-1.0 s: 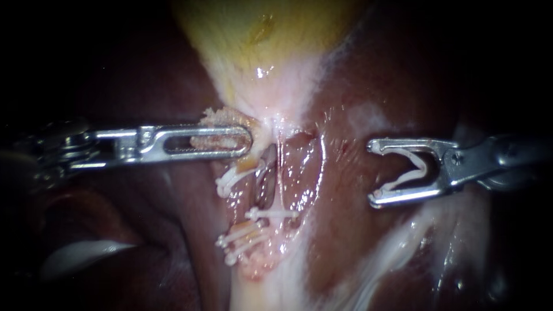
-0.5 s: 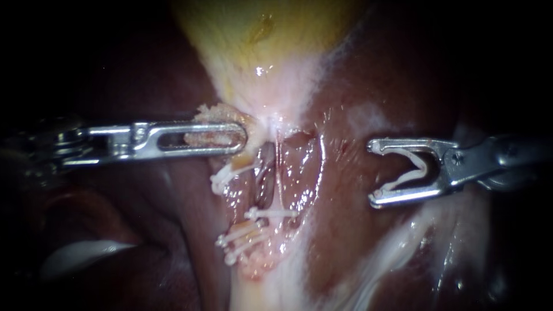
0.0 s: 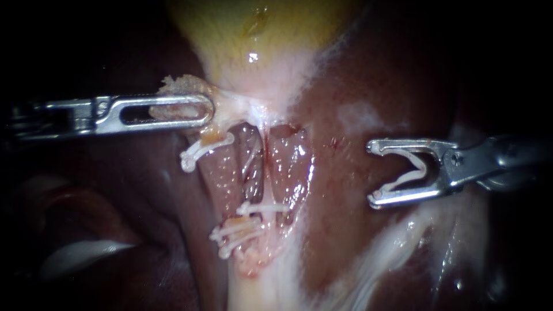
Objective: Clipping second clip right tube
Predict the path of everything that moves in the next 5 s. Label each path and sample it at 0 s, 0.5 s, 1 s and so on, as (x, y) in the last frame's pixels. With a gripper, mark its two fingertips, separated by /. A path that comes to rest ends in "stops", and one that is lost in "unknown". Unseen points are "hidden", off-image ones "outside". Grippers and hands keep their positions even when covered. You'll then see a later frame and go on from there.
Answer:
white surgical clip: (400, 172) (358, 179) (315, 186) (295, 190) (274, 194) (268, 198) (266, 210) (264, 216) (262, 220) (262, 211) (264, 202)
right gripper: (368, 147)/(370, 202) (330, 156)/(327, 206) (291, 165)/(283, 210) (272, 171)/(264, 212) (253, 176)/(245, 215) (246, 181)/(239, 220) (242, 194)/(237, 233) (239, 199)/(238, 239) (236, 203)/(239, 244) (233, 202)/(235, 225) (235, 200)/(236, 210)

